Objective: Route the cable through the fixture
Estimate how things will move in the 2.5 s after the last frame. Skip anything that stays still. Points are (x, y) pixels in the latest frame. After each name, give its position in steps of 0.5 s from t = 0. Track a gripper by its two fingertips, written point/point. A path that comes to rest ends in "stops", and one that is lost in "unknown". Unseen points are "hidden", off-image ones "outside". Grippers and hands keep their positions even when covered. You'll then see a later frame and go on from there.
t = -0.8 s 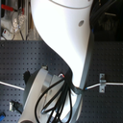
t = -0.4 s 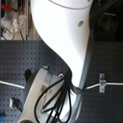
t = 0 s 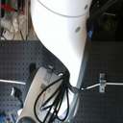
white cable: (61, 88) (61, 87) (61, 85) (61, 84) (61, 84) (60, 83)
robot gripper: (49, 86)/(48, 89) (48, 82)/(46, 85) (46, 78)/(45, 81) (44, 75)/(43, 78) (43, 73)/(41, 76) (41, 70)/(40, 73)

